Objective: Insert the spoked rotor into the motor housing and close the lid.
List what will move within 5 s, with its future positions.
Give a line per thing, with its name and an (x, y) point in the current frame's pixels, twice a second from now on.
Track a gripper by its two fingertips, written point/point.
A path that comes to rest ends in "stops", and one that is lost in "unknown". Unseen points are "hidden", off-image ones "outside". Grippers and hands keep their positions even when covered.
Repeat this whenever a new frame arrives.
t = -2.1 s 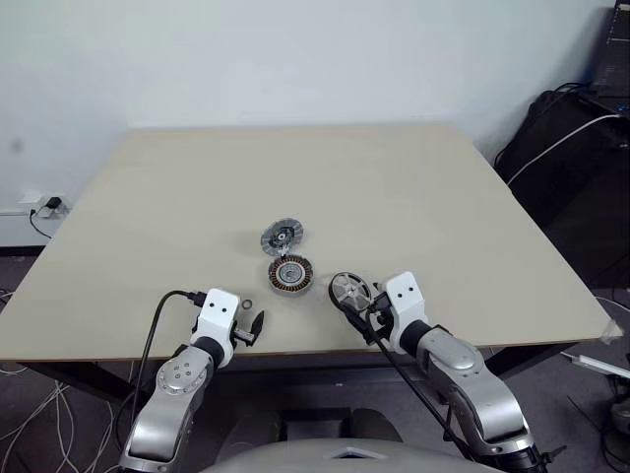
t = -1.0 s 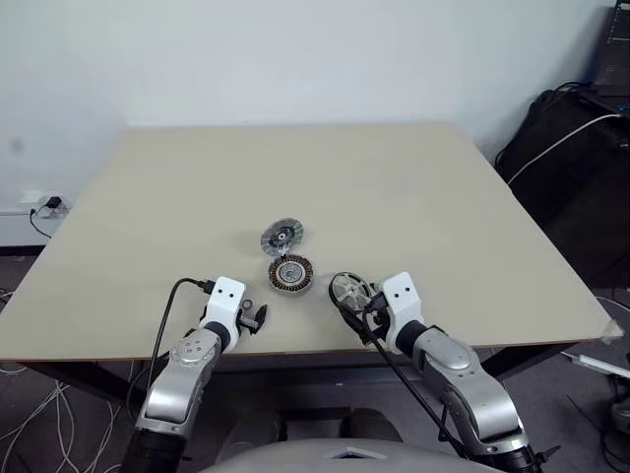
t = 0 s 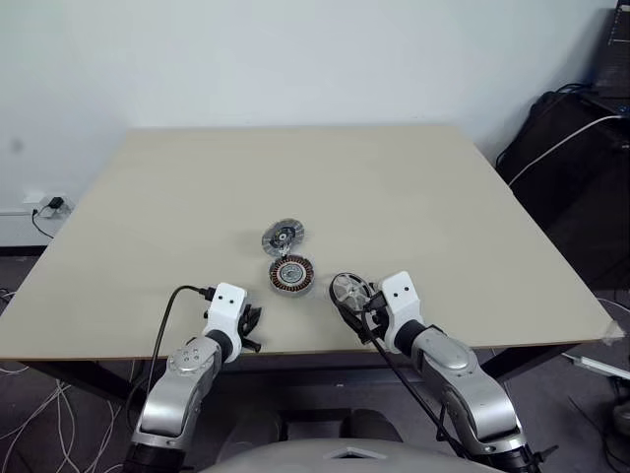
left gripper: (250, 305)/(261, 307) (284, 258)/(291, 262) (291, 266)/(298, 269) (287, 263)/(305, 273) (264, 281)/(287, 288) (241, 299)/(269, 303) (236, 303)/(266, 307) stops
right gripper: (337, 304)/(372, 284) (333, 302)/(368, 283) (333, 302)/(368, 283) (333, 302)/(368, 283) (317, 291)/(341, 274) (301, 281)/(314, 266) (287, 279)/(297, 266) (279, 278)/(290, 265) (279, 277)/(289, 265) (272, 272)/(282, 260) (269, 270)/(279, 257)

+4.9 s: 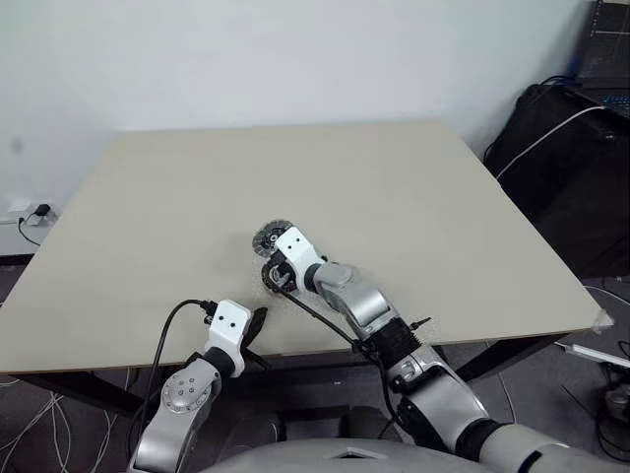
spoked rotor: hidden (344, 293) (344, 293) (344, 293) (344, 293) (343, 293) (340, 293) (326, 281) (313, 270) (293, 267) (280, 269)
right gripper: (267, 268)/(277, 255) (279, 276)/(290, 263) (282, 274)/(293, 260) (336, 279)/(344, 273) (345, 294)/(353, 292) (343, 289)/(349, 286) (336, 292)/(342, 288) (326, 284)/(333, 280) (317, 276)/(324, 273) (297, 273)/(304, 269) (283, 275)/(289, 271)

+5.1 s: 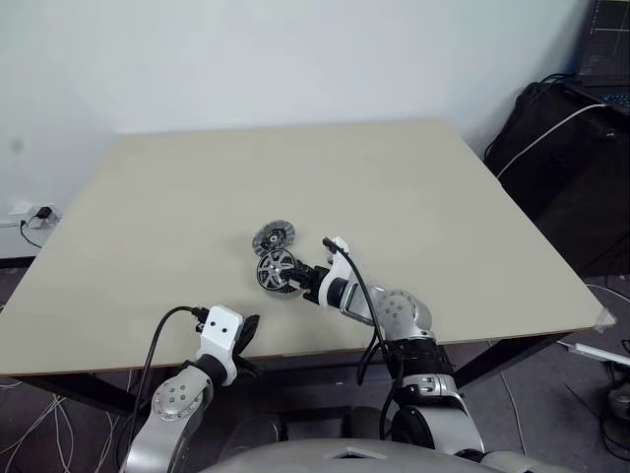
spoked rotor: (278, 270) (280, 271) (287, 280) (285, 282) (285, 282) (285, 282) (285, 281) (287, 281) (287, 280) (300, 278) (318, 279)
motor housing with copper coils: (285, 277) (285, 277) (288, 283) (285, 285) (285, 285) (285, 285) (286, 284) (287, 284) (288, 283) (301, 281) (318, 282)
round gray motor lid: (275, 238) (275, 238) (264, 253) (261, 254) (261, 254) (261, 254) (262, 254) (263, 253) (265, 253) (286, 246) (316, 239)
right gripper: (281, 275)/(286, 271) (282, 275)/(288, 271) (287, 259)/(297, 255) (285, 267)/(310, 262) (278, 271)/(296, 255) (281, 275)/(294, 258) (292, 286)/(297, 270) (288, 293)/(291, 273) (281, 295)/(286, 267) (291, 294)/(303, 265) (305, 289)/(326, 266)

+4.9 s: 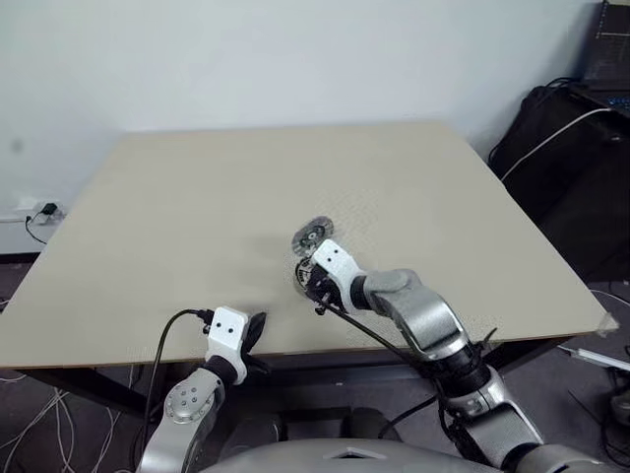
spoked rotor: (317, 276) (320, 290) (315, 294) (315, 294) (319, 294) (317, 292) (320, 282) (321, 285) (321, 286) (319, 287) (316, 288)
motor housing with copper coils: (317, 279) (320, 293) (315, 297) (315, 297) (319, 297) (317, 295) (320, 285) (321, 289) (321, 290) (319, 290) (316, 291)
round gray motor lid: (313, 236) (327, 249) (321, 256) (322, 255) (326, 256) (316, 258) (341, 255) (348, 263) (347, 263) (345, 266) (343, 270)
right gripper: (306, 290)/(326, 265) (300, 286)/(328, 271) (280, 291)/(294, 286) (312, 303)/(321, 284) (322, 307)/(328, 287) (319, 310)/(329, 281) (307, 296)/(328, 268) (303, 293)/(325, 270) (298, 290)/(316, 270) (297, 274)/(315, 261) (299, 247)/(320, 241)

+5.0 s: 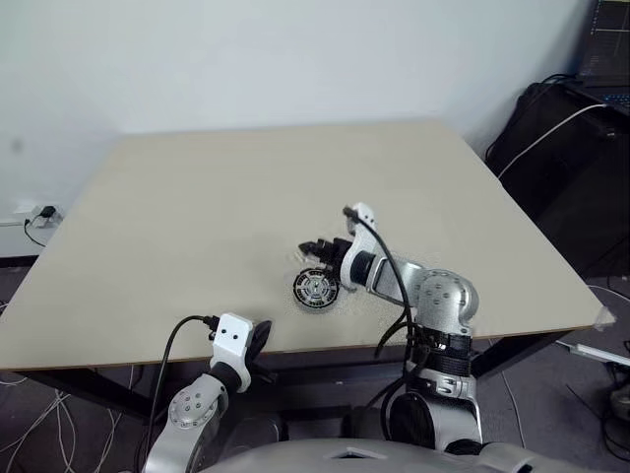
round gray motor lid: (343, 270) (345, 270) (345, 270) (344, 270) (340, 270) (339, 271) (336, 273) (333, 274) (327, 278) (324, 283) (320, 288)
right gripper: (299, 247)/(320, 241) (311, 212)/(328, 210) (354, 232)/(378, 226) (366, 271)/(390, 261) (331, 280)/(354, 269) (313, 286)/(338, 274) (324, 279)/(346, 271) (335, 272)/(354, 268) (329, 275)/(348, 267) (322, 281)/(339, 266) (315, 287)/(330, 266)

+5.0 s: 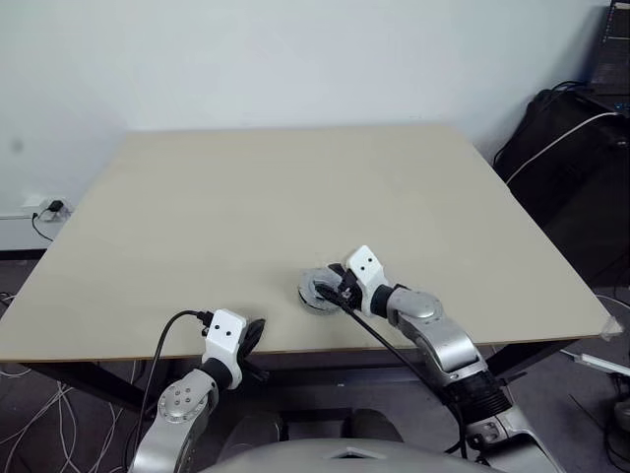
left gripper: (234, 313)/(265, 319) (234, 313)/(265, 318) (234, 314)/(265, 319) (234, 314)/(264, 319) (233, 314)/(264, 319) (233, 314)/(264, 319) (233, 314)/(264, 319) (233, 314)/(264, 319) (255, 302)/(278, 306) (282, 286)/(297, 290) (304, 273)/(311, 277)
right gripper: (315, 287)/(330, 266) (308, 293)/(330, 268) stops

